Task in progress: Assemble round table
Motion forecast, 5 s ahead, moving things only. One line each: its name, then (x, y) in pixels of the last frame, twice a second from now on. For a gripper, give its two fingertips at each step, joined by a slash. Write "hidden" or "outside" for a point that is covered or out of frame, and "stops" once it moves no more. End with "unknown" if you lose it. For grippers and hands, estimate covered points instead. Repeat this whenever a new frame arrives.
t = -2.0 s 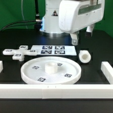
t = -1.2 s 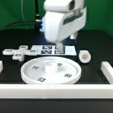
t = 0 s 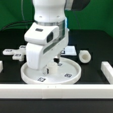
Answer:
white round tabletop: (51, 71) (51, 71) (51, 71) (60, 74) (67, 74) (74, 74) (76, 75) stops
gripper: (46, 73)/(55, 64) (47, 73)/(54, 66) (47, 73)/(53, 67) (55, 76)/(60, 69) (67, 76)/(72, 70) (72, 76)/(77, 70) (71, 78)/(78, 69) (67, 70)/(76, 61) (71, 54)/(85, 50) (70, 54)/(86, 51) (75, 53)/(94, 52)

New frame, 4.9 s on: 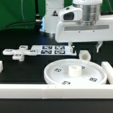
white round tabletop: (76, 75) (76, 75) (76, 75) (76, 75) (76, 75) (76, 75) (73, 75) (72, 74) stops
white cylindrical table leg: (85, 56) (85, 56) (85, 56) (85, 56) hidden hidden hidden (86, 45) (85, 46) (82, 45) (79, 43)
gripper: (74, 53)/(93, 52) (75, 52)/(93, 52) (75, 49)/(93, 49) (76, 52)/(93, 52) (76, 57)/(93, 57) (79, 58)/(91, 58) (80, 57)/(90, 57) (80, 48)/(92, 46) (80, 48)/(92, 46) (79, 46)/(92, 44) (73, 39)/(87, 38)

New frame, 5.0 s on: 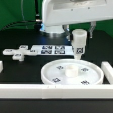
white cylindrical table leg: (79, 43) (77, 49) (74, 52) (74, 55) (74, 57) (73, 58) stops
gripper: (73, 39)/(87, 38) (72, 44)/(85, 42) (68, 47)/(81, 46) (68, 49)/(81, 48) (68, 53)/(81, 52) (68, 54)/(81, 52) (63, 47)/(84, 46) (63, 46)/(84, 44) (62, 48)/(82, 45) (63, 50)/(83, 46) (62, 52)/(82, 49)

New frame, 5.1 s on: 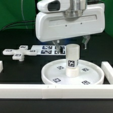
white round tabletop: (73, 74) (71, 74) (73, 74) (75, 74) (76, 74) stops
white cylindrical table leg: (73, 58) (71, 58) (73, 58) (75, 58) (76, 58) (77, 58) (78, 59) (76, 58) stops
gripper: (62, 53)/(82, 49) (65, 53)/(77, 50) (65, 52)/(78, 51) (69, 51)/(81, 52) (71, 50)/(81, 53) (74, 50)/(80, 53) (78, 50)/(77, 54) (81, 50)/(78, 55) (78, 50)/(81, 55) (73, 51)/(87, 54) (70, 52)/(88, 53)

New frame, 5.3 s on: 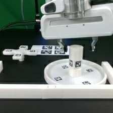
gripper: (68, 51)/(90, 51) (67, 53)/(88, 49) (71, 54)/(88, 49) (72, 56)/(83, 49) (75, 58)/(78, 51) (79, 59)/(76, 52) (80, 59)/(72, 52) (78, 58)/(73, 53) (76, 58)/(76, 53) (74, 58)/(81, 54) (72, 57)/(82, 55)

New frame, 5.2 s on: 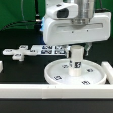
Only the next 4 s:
gripper: (71, 57)/(83, 55) (69, 56)/(83, 56) (70, 56)/(82, 57) (73, 55)/(81, 58) (73, 54)/(82, 59) (70, 55)/(86, 58) (67, 57)/(88, 56) (66, 58)/(86, 55) (67, 60)/(82, 55)

